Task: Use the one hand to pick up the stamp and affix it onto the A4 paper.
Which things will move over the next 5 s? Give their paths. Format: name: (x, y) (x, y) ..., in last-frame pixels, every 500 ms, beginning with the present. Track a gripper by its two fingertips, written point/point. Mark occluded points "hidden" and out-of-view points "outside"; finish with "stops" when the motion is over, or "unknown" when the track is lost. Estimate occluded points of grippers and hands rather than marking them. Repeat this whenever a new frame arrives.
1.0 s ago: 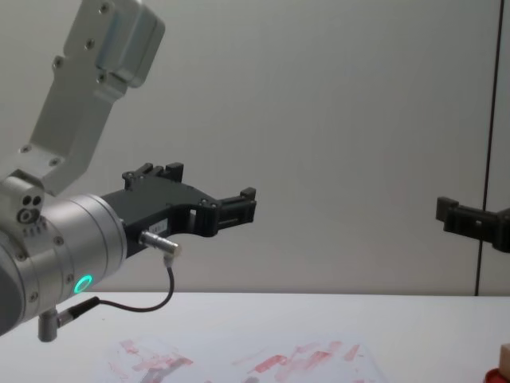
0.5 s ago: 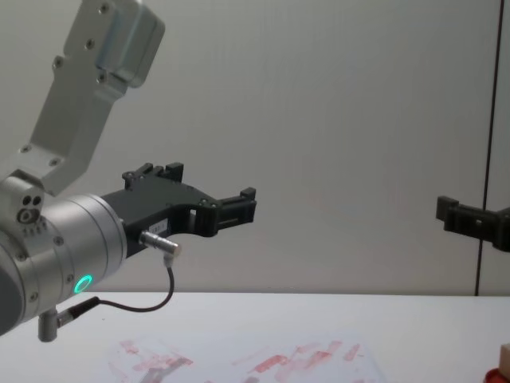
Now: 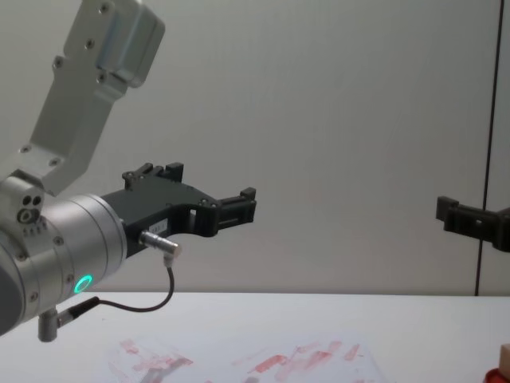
wooden stamp: (508, 363) (508, 363) (508, 363) (508, 363) (508, 363) (508, 363) (508, 363) (508, 363) (508, 363) (505, 364) (489, 321)
right gripper: (442, 207)/(508, 189) (446, 210)/(508, 191) outside outside outside (508, 350)/(508, 322) (501, 362)/(508, 334) (490, 372)/(508, 346) (496, 372)/(508, 350) (504, 369)/(508, 359) (481, 319)/(499, 311)

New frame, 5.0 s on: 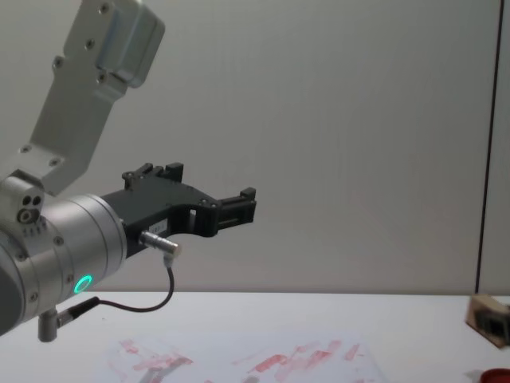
wooden stamp: (489, 321) (413, 272) (374, 296) (344, 338) (314, 381) (320, 381) (335, 369) (352, 307) (446, 311) (496, 321) (505, 340)
white paper with red marks: (241, 369) (241, 369) (241, 369) (241, 369) (241, 369) (244, 369) (258, 364) stops
right gripper: (481, 319)/(499, 311) (405, 269)/(424, 263) (367, 295)/(386, 289) (339, 339)/(357, 333) (312, 381)/(328, 377) (317, 381)/(334, 381) (329, 375)/(347, 365) (343, 309)/(363, 301) (437, 311)/(455, 304) (492, 324)/(503, 316) (507, 346)/(508, 337)

